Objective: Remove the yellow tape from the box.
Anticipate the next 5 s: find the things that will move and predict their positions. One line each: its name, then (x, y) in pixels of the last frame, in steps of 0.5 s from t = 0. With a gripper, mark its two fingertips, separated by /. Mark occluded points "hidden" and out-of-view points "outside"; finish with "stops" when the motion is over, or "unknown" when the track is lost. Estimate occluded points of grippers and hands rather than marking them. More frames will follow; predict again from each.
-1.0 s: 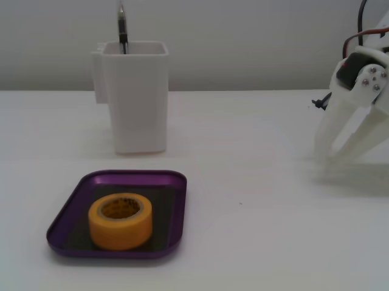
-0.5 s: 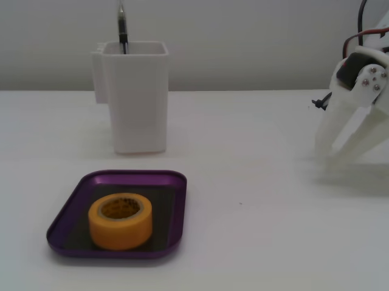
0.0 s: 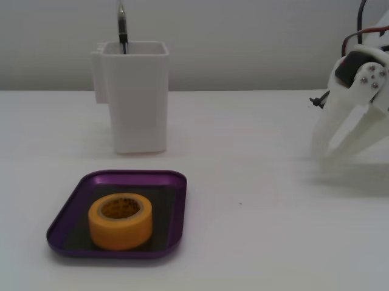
yellow tape roll: (120, 221) (120, 221) (120, 221) (120, 221) (120, 221) (123, 221) (127, 213) (108, 113) (135, 85) (191, 106) (234, 160)
purple tray: (120, 214) (120, 214) (120, 214) (120, 214) (120, 214) (120, 213) (103, 216) stops
white gripper: (315, 159)/(323, 167) (300, 118)/(306, 127) (253, 107)/(272, 112) (176, 156)/(210, 153) (126, 196)/(164, 190) (135, 219)/(171, 212) (139, 213)/(156, 215) (119, 113)/(140, 126) (144, 85)/(166, 101) (199, 105)/(220, 117) (242, 161)/(260, 168)

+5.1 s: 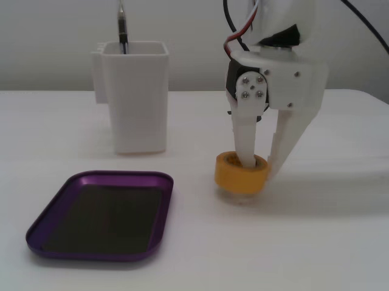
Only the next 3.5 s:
yellow tape roll: (241, 173) (236, 181) stops
white gripper: (250, 174)/(267, 179) (225, 149)/(269, 152) (252, 65)/(295, 88) (290, 116)/(324, 139) (294, 149)/(319, 167) (311, 159)/(318, 166) stops

